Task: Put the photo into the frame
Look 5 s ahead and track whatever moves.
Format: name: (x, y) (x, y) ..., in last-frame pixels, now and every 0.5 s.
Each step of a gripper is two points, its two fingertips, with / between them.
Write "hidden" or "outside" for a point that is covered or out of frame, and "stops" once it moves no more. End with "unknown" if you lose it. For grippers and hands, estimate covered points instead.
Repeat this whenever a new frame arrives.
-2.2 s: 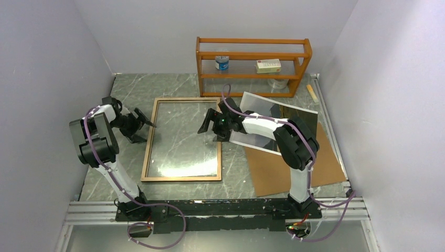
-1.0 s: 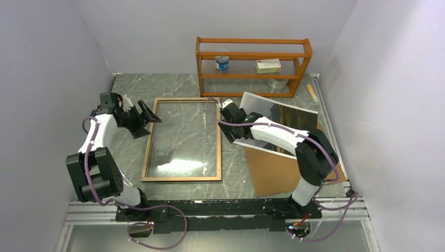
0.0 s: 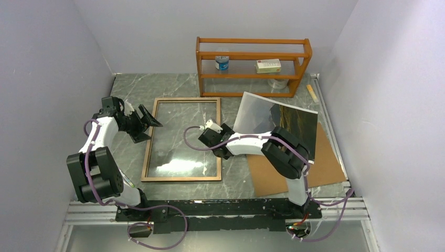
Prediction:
landscape photo print: (276, 125) (277, 125) (278, 125) (278, 125) (269, 130) (242, 126) (213, 123) (189, 123) (195, 141) (190, 137) (187, 135)
robot's left gripper: (151, 137)/(162, 125) (151, 138)/(162, 126) (151, 138)/(162, 127) (152, 139)/(162, 128) (152, 138)/(163, 126) (154, 116)/(163, 107) (152, 94)/(161, 93) (145, 101)/(157, 95) (145, 127)/(157, 116) (143, 139)/(157, 127) (144, 143)/(157, 132)
robot's right gripper: (232, 142)/(239, 135) (236, 138)/(240, 132) (238, 136)/(239, 133) (239, 128)/(239, 127) (237, 118)/(237, 118) (234, 94)/(234, 94) (219, 81)/(219, 81) (212, 85)/(212, 85) (220, 103)/(221, 103) (208, 97)/(208, 97) (204, 105)/(213, 103)

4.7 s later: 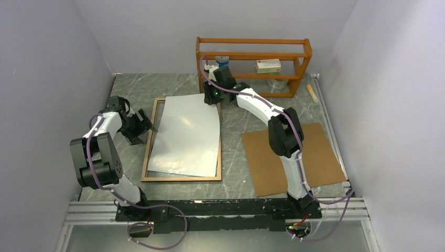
robot's left gripper: (144, 142)/(157, 131) (144, 143)/(157, 132) (147, 147)/(159, 136) (151, 143)/(162, 131) (152, 143)/(163, 131) (153, 143)/(164, 131) (153, 143)/(163, 131) (148, 135)/(160, 124) (185, 121)/(198, 117) (235, 121)/(248, 125) (243, 128)/(254, 133)
robot's right gripper: (205, 101)/(209, 100) (205, 108)/(216, 108) (207, 121)/(215, 123) (209, 127)/(209, 127) (213, 123)/(213, 123) (211, 127)/(211, 127) (208, 127)/(212, 128) (227, 116)/(239, 119) (274, 141)/(288, 150) (284, 166)/(296, 183) (286, 172)/(293, 192)

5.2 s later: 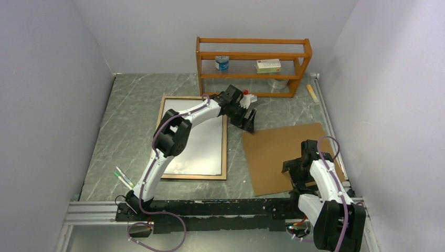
brown backing board: (290, 157) (286, 156) (283, 155) (278, 151) (263, 148) (257, 144) (255, 140) (259, 137) (262, 134) (264, 131) (259, 127)
robot's left gripper: (244, 129)/(254, 134) (246, 131)/(254, 135) (242, 129)/(249, 132) (236, 125)/(245, 129) (217, 131)/(228, 134) (200, 137)/(216, 135) (205, 143)/(218, 137) (213, 137)/(219, 132) (219, 134)/(221, 131) (221, 126)/(221, 126) (217, 118)/(217, 118)
robot's right gripper: (284, 173)/(291, 193) (278, 172)/(287, 190) (274, 170)/(281, 187) (270, 168)/(278, 184) (260, 164)/(269, 180) (260, 155)/(268, 171) (260, 154)/(268, 168) (261, 155)/(267, 166) (260, 155)/(265, 165) (264, 150)/(271, 159) (253, 135)/(272, 138)

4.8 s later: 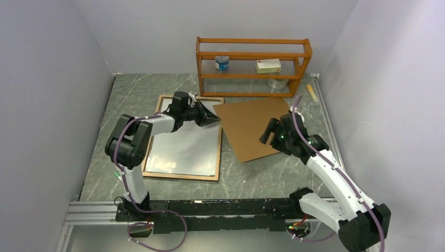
brown backing board: (260, 127) (256, 126) (253, 126) (251, 123) (246, 118) (247, 114) (251, 131) (235, 142) (220, 140) (211, 134) (203, 129)
robot's left gripper: (220, 119)/(220, 119) (213, 114)/(213, 114) (210, 115)/(210, 115) (208, 112)/(209, 110) (191, 92)/(202, 81) (174, 70)/(187, 65) (188, 91)/(197, 87) (200, 120)/(202, 121) (198, 132)/(196, 133) (194, 120)/(194, 121) (183, 117)/(183, 117)
robot's right gripper: (261, 139)/(277, 146) (228, 155)/(245, 142) (229, 152)/(241, 139) (235, 142)/(235, 142) (238, 129)/(238, 129) (258, 120)/(259, 120) (279, 113)/(280, 113) (265, 115)/(266, 115) (259, 106)/(260, 106) (262, 104)/(275, 107) (265, 107)/(283, 115)

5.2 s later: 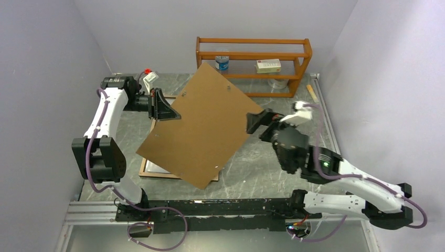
brown backing board: (200, 127) (189, 126) (183, 122) (181, 119) (179, 119) (181, 118) (186, 118) (211, 120) (223, 118) (221, 119) (217, 122)
robot's left gripper: (181, 115)/(181, 116) (174, 113)/(174, 113) (164, 109)/(164, 109) (160, 105)/(160, 105) (159, 104)/(159, 104) (154, 100)/(154, 100) (156, 103)/(156, 103) (153, 103)/(153, 104) (148, 95)/(153, 110) (147, 104)/(157, 126) (148, 106)/(159, 132)
robot's right gripper: (249, 113)/(270, 118) (220, 119)/(242, 121) (217, 125)/(238, 130) (217, 122)/(230, 127) (204, 132)/(212, 134) (210, 130)/(210, 130) (212, 129)/(212, 129) (232, 124)/(233, 124) (239, 122)/(239, 122) (236, 119)/(236, 120) (232, 122)/(232, 122)

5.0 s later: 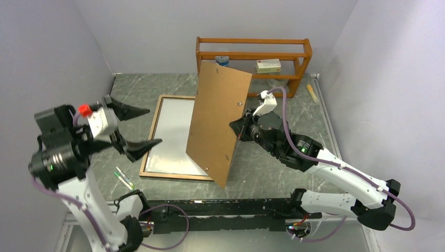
brown backing board: (217, 123) (217, 122) (217, 119) (210, 114) (195, 121) (185, 126) (185, 127) (184, 132) stops
robot's left gripper: (150, 110)/(162, 137) (150, 114)/(166, 146) (96, 98)/(128, 105) (103, 111)/(124, 103) (80, 118)/(101, 103) (127, 132)/(140, 119) (140, 136)/(149, 125) (147, 139)/(154, 129) (148, 139)/(155, 130) stops
robot's right gripper: (232, 122)/(232, 122) (231, 120)/(231, 120) (230, 120)/(231, 120) (232, 99)/(232, 99) (211, 100)/(211, 100) (207, 104)/(207, 104) (207, 110)/(207, 111) (204, 114)/(205, 114) stops

